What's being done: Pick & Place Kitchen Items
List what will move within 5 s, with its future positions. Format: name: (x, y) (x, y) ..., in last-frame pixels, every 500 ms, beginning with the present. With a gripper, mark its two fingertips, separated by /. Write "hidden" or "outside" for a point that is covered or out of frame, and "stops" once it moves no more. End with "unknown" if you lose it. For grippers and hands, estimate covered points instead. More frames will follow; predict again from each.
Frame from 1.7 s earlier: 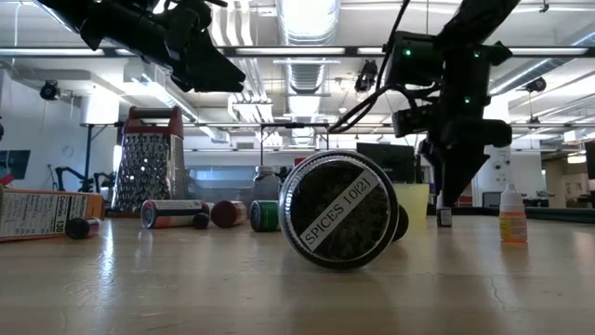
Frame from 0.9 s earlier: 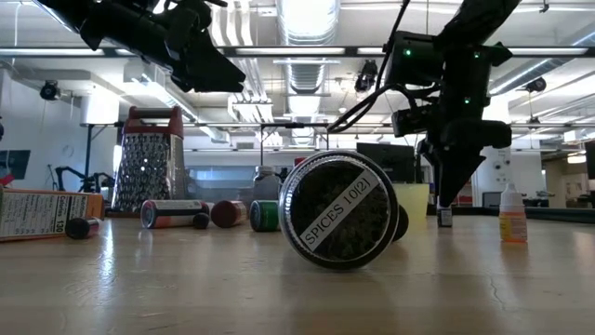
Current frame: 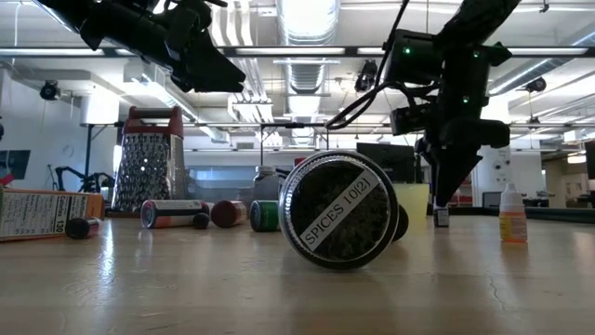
small bottle with black and white label: (441, 210) (410, 175) (383, 147) hidden hidden hidden hidden hidden hidden hidden hidden
robot's right gripper: (440, 203)/(438, 203) (410, 172)/(408, 172) (377, 131)/(377, 132) (371, 161)/(373, 162) (373, 178)/(374, 179) (368, 187)/(370, 187) (370, 193)/(372, 193) (369, 193)/(371, 193) (365, 198)/(367, 198) stops

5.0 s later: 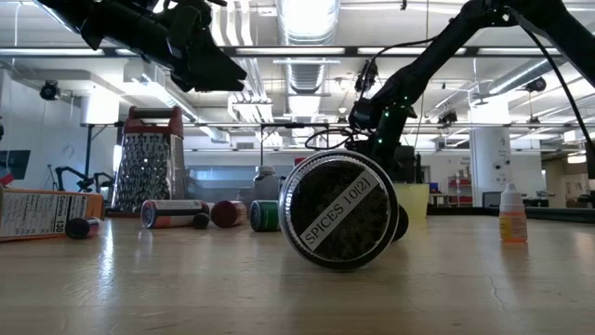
robot's left gripper: (243, 89)/(246, 77) (243, 89)/(246, 78) (243, 89)/(246, 78) (242, 91)/(245, 80) (242, 91)/(245, 79) (242, 91)/(246, 79) (242, 91)/(246, 79) (241, 93)/(244, 81) (236, 103)/(240, 90) (223, 108)/(231, 97) (186, 112)/(195, 104)
robot's right gripper: (364, 198)/(367, 198) (361, 192)/(367, 192) (364, 156)/(366, 157) (390, 133)/(390, 133) (432, 106)/(432, 106) (462, 86)/(462, 86) (477, 85)/(477, 85) (482, 82)/(481, 82) (487, 71)/(487, 71) stops

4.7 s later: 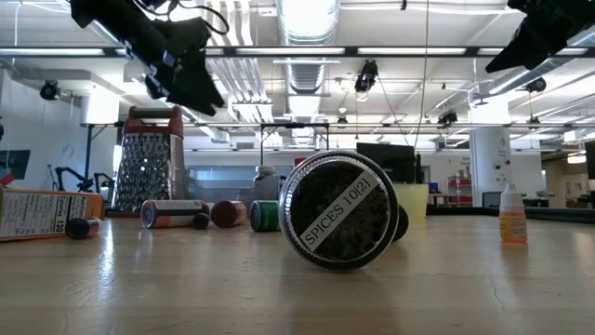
robot's left gripper: (212, 114)/(221, 106) (180, 103)/(188, 95) (199, 90)/(207, 78) (199, 91)/(207, 79) (201, 103)/(203, 96) (201, 94)/(202, 82) (201, 90)/(196, 79) (191, 89)/(179, 71) (170, 86)/(150, 69) (120, 92)/(92, 67) (28, 92)/outside

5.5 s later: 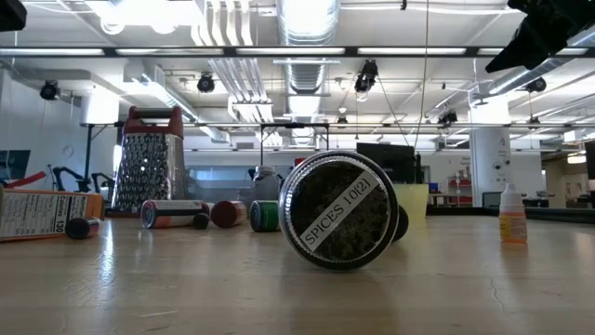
red spice tin: hidden hidden hidden hidden hidden hidden hidden hidden (96, 138) (205, 87) (240, 64)
robot's left gripper: outside outside outside outside outside outside outside outside (61, 185)/(39, 145) (193, 147)/(213, 96) (224, 96)/(250, 40)

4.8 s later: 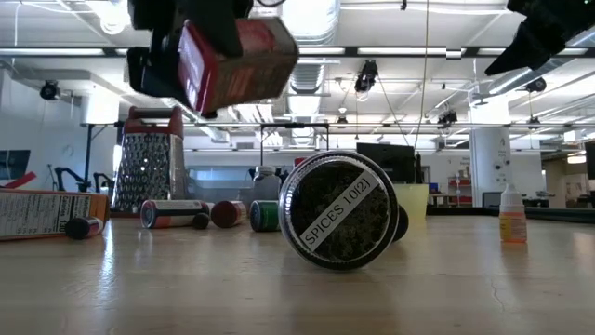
red spice tin: (236, 64) (245, 64) (253, 64) (262, 63) (256, 84) (282, 104) (303, 138) (292, 175) (288, 187) (285, 192) (284, 195)
robot's left gripper: (215, 113)/(239, 57) (242, 94)/(270, 46) (249, 95)/(281, 47) (253, 84)/(294, 55) (261, 76)/(284, 81) (295, 91)/(314, 93) (310, 131)/(331, 136) (298, 165)/(323, 173) (294, 177)/(321, 184) (294, 182)/(322, 187) (294, 175)/(325, 172)

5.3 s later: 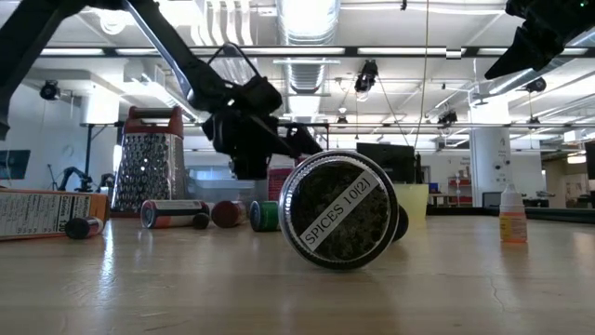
robot's left gripper: (288, 148)/(320, 151) (288, 119)/(316, 84) (309, 116)/(315, 61) (339, 87)/(337, 42) (294, 97)/(311, 77) (257, 118)/(285, 106) (261, 124)/(293, 116) (265, 145)/(297, 141) (271, 161)/(305, 157) (268, 170)/(303, 167) (273, 178)/(309, 173)

